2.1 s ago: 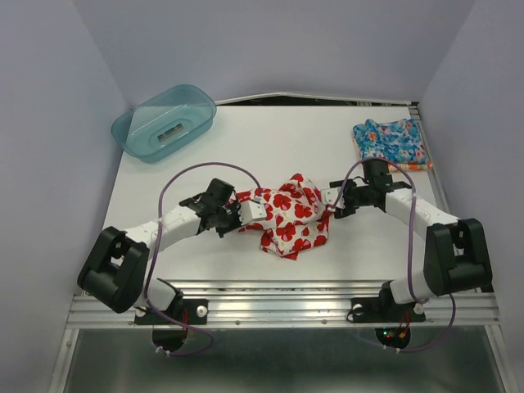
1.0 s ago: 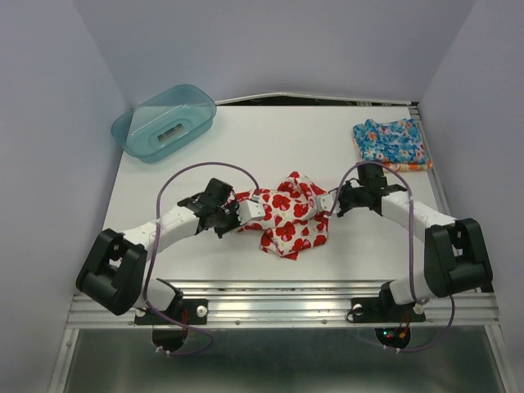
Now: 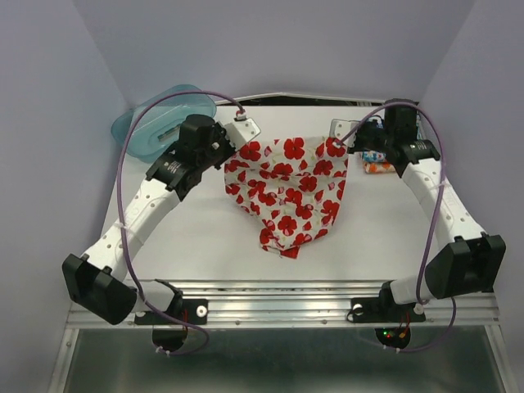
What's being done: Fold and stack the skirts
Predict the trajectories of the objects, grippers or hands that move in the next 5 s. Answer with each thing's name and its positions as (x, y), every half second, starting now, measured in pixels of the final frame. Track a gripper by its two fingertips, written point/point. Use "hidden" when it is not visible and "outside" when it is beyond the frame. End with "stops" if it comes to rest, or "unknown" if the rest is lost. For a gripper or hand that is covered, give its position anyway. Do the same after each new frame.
white skirt with red flowers: (289, 188) (234, 191) (239, 196) (250, 230) (246, 227) (242, 211) (234, 207) (230, 206) (244, 210) (252, 207) (255, 200)
robot's left gripper: (227, 144)/(227, 144) (218, 122)/(218, 122) (253, 231)/(253, 231) (227, 258)/(227, 259) (216, 227)/(216, 227) (202, 203)/(202, 203) (194, 206)/(194, 206) (196, 208)/(197, 208) (194, 198)/(194, 198) (212, 202)/(212, 202) (217, 205)/(218, 205)
robot's right gripper: (343, 130)/(343, 130) (351, 104)/(354, 97) (336, 168)/(342, 141) (287, 177)/(289, 154) (310, 217)/(306, 193) (307, 205)/(306, 182) (300, 224)/(297, 199) (282, 224)/(281, 219) (290, 205)/(290, 205) (305, 222)/(305, 218) (316, 189)/(320, 180)

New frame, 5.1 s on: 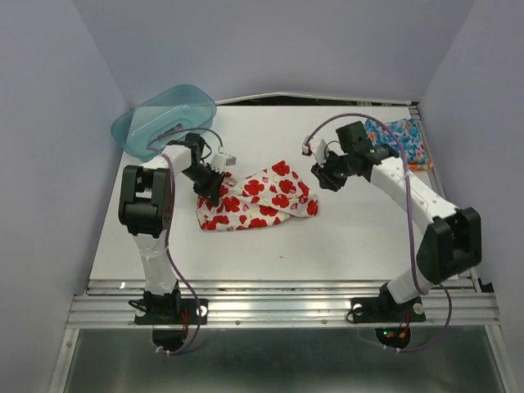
white skirt with red flowers: (255, 199) (255, 199) (254, 199) (253, 198) (250, 198) (248, 197) (248, 197) (247, 197) (250, 182) (257, 166) (263, 157)
robot's left gripper: (218, 205)/(218, 205) (219, 205)/(220, 205) (219, 205)/(220, 205) (219, 205)/(219, 205) (214, 205)/(214, 205) (211, 200)/(211, 200) (211, 200)/(211, 200) (211, 199)/(211, 200) (201, 161)/(202, 161) (190, 115)/(190, 115) (190, 120)/(190, 120)
robot's right gripper: (318, 187)/(321, 182) (306, 213)/(314, 200) (305, 216)/(315, 203) (300, 213)/(308, 202) (320, 209)/(320, 209) (298, 212)/(307, 196) (300, 221)/(307, 207) (311, 209)/(311, 209) (310, 174)/(310, 174) (327, 118)/(327, 118) (346, 103)/(346, 103)

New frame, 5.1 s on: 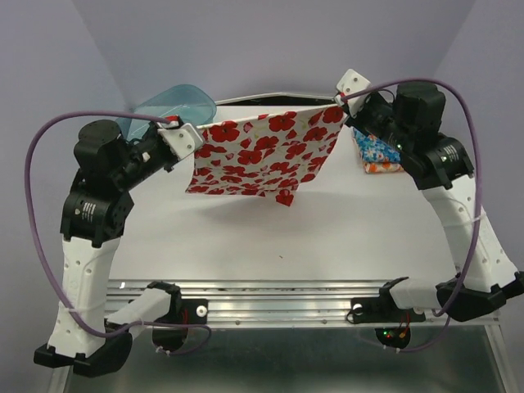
white skirt with red flowers: (264, 155) (284, 170) (275, 185) (281, 160) (295, 168) (299, 193) (289, 199) (290, 197) (296, 211) (297, 215) (298, 218)
robot's left gripper: (191, 127)/(192, 127) (207, 154)/(208, 154) (215, 153)/(215, 153) (215, 141)/(215, 141) (216, 164)/(217, 164) (224, 171)/(224, 171) (220, 162)/(220, 162) (221, 170)/(221, 170) (230, 202)/(230, 202) (238, 228)/(238, 228) (247, 245)/(247, 250)
robot's right gripper: (352, 100)/(352, 100) (363, 112)/(363, 112) (328, 119)/(328, 119) (341, 93)/(341, 93) (372, 103)/(372, 103) (348, 109)/(348, 109) (327, 119)/(327, 119) (329, 135)/(329, 135) (343, 161)/(343, 161) (353, 201)/(353, 201) (356, 228)/(357, 221)

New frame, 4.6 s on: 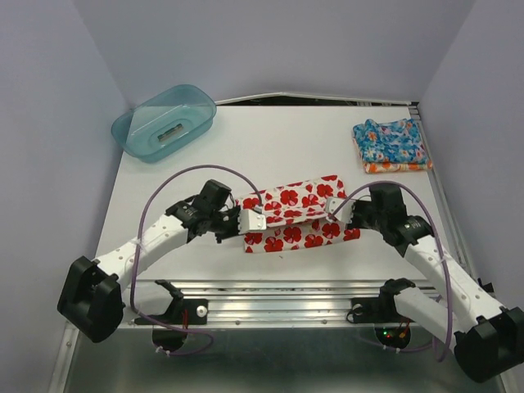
white skirt with red flowers: (297, 215) (298, 219) (298, 219) (298, 219) (292, 216) (276, 215) (269, 215) (272, 209) (274, 205) stops
robot's left gripper: (240, 232)/(240, 233) (247, 245)/(247, 256) (246, 221)/(249, 233) (248, 201)/(252, 207) (242, 208)/(243, 209) (232, 223)/(233, 224) (222, 222)/(223, 228) (228, 237)/(227, 241) (246, 235)/(245, 246) (263, 243)/(261, 256) (266, 246)/(266, 249)
robot's right gripper: (354, 208)/(354, 208) (356, 235)/(358, 217) (353, 211)/(358, 195) (330, 207)/(336, 196) (318, 196)/(325, 189) (266, 187)/(270, 174) (279, 171)/(288, 161) (293, 200)/(301, 198) (292, 185)/(299, 181) (291, 191)/(298, 188) (292, 203)/(298, 202)

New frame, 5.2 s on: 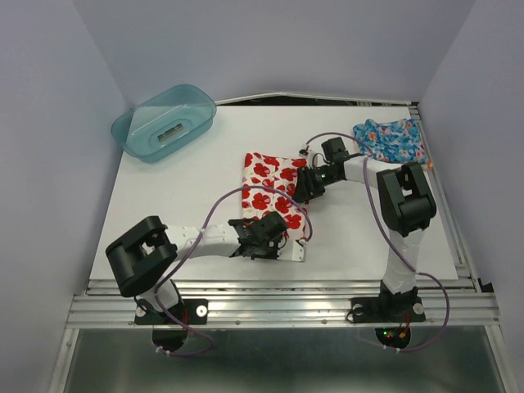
white skirt with red flowers: (274, 205) (273, 216) (272, 209) (272, 208) (274, 209) (275, 209) (277, 208) (277, 222) stops
robot's left gripper: (266, 248)/(266, 248) (264, 257)/(264, 257) (271, 226)/(271, 226) (267, 213)/(267, 213) (264, 220)/(264, 220) (262, 224)/(262, 224) (276, 207)/(276, 207) (274, 201)/(274, 201) (271, 195)/(271, 195) (268, 200)/(269, 204) (264, 170)/(266, 179)
robot's right gripper: (292, 203)/(298, 202) (293, 216)/(298, 214) (289, 223)/(294, 219) (290, 224)/(295, 219) (291, 176)/(301, 170) (290, 176)/(296, 171) (287, 186)/(288, 186) (283, 202)/(283, 201) (283, 203)/(283, 202) (282, 203)/(284, 201) (286, 189)/(291, 184)

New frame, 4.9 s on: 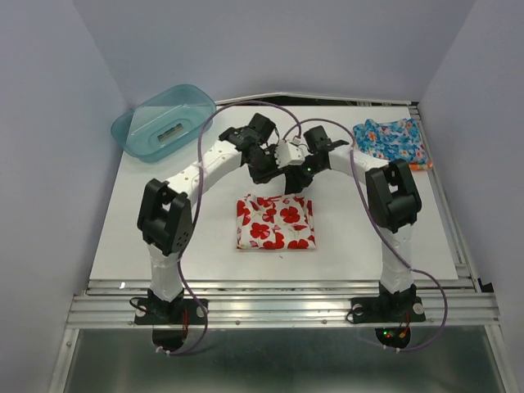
white skirt with red flowers: (276, 222) (276, 222) (274, 216) (273, 208) (278, 204) (277, 199) (275, 196) (272, 194) (276, 195) (278, 196) (280, 197)
robot's left gripper: (266, 174)/(268, 182) (252, 199)/(255, 202) (251, 206)/(254, 207) (248, 193)/(251, 194) (255, 149)/(262, 156) (288, 218)/(289, 230) (290, 221)/(290, 226) (287, 217)/(287, 217) (293, 208)/(293, 208) (295, 211)/(295, 211) (299, 212)/(299, 212)
robot's right gripper: (285, 194)/(289, 190) (295, 168)/(306, 162) (294, 224)/(302, 222) (292, 205)/(302, 203) (300, 165)/(319, 162) (316, 193)/(335, 199) (314, 198)/(331, 207) (311, 203)/(326, 212) (306, 201)/(317, 212) (297, 190)/(305, 202) (298, 188)/(303, 193)

